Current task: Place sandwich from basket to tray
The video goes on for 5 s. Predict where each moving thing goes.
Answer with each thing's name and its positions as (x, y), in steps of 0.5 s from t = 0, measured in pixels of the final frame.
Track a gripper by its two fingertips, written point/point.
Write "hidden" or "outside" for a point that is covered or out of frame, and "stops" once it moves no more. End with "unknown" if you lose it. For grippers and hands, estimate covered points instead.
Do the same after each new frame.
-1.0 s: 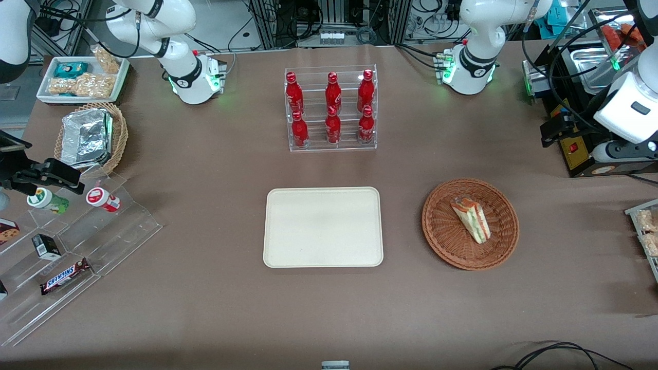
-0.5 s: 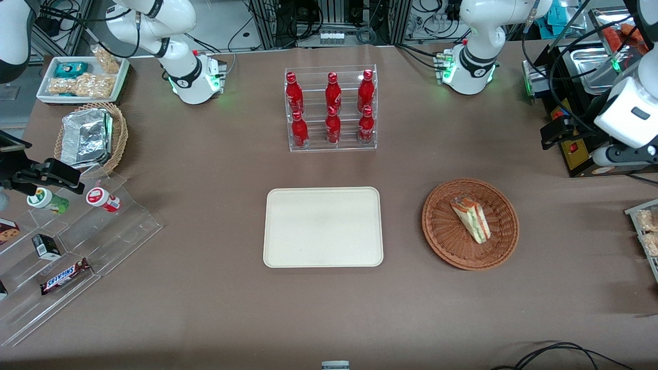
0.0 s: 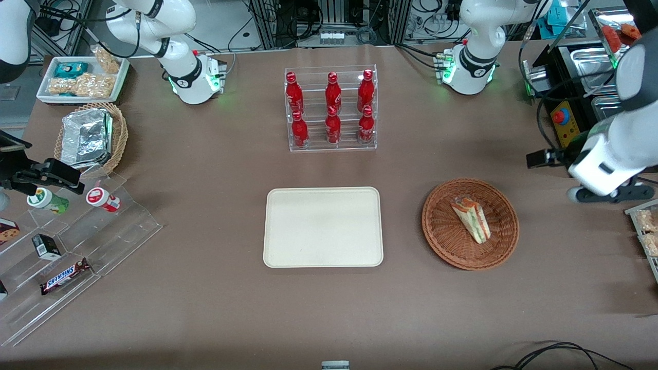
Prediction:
wedge sandwich: (472, 220) (472, 220) (472, 220) (472, 220) (472, 220) (448, 211) (392, 206) (346, 216) (331, 218) hidden (330, 218)
gripper: (530, 164)/(570, 161) (513, 218)/(543, 204) (481, 235)/(504, 218) (469, 228)/(489, 212) (455, 218)/(472, 205) (464, 197)/(470, 195) (391, 187)/(397, 187) (340, 207)/(345, 207) (319, 211)/(335, 210) (324, 219)/(355, 216) (418, 177)/(458, 174)

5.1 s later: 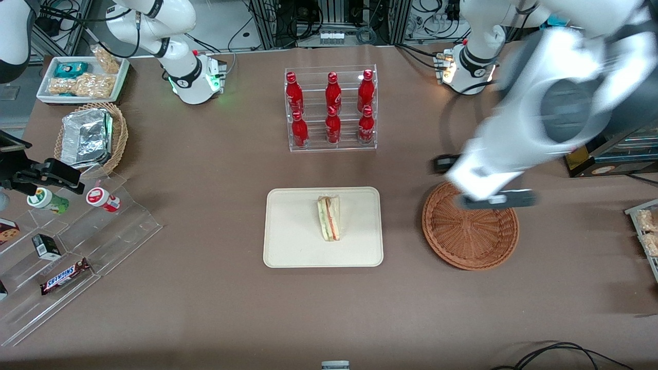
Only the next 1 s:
gripper: (442, 171)/(482, 169) (529, 147)/(571, 138) (545, 131)/(588, 123)

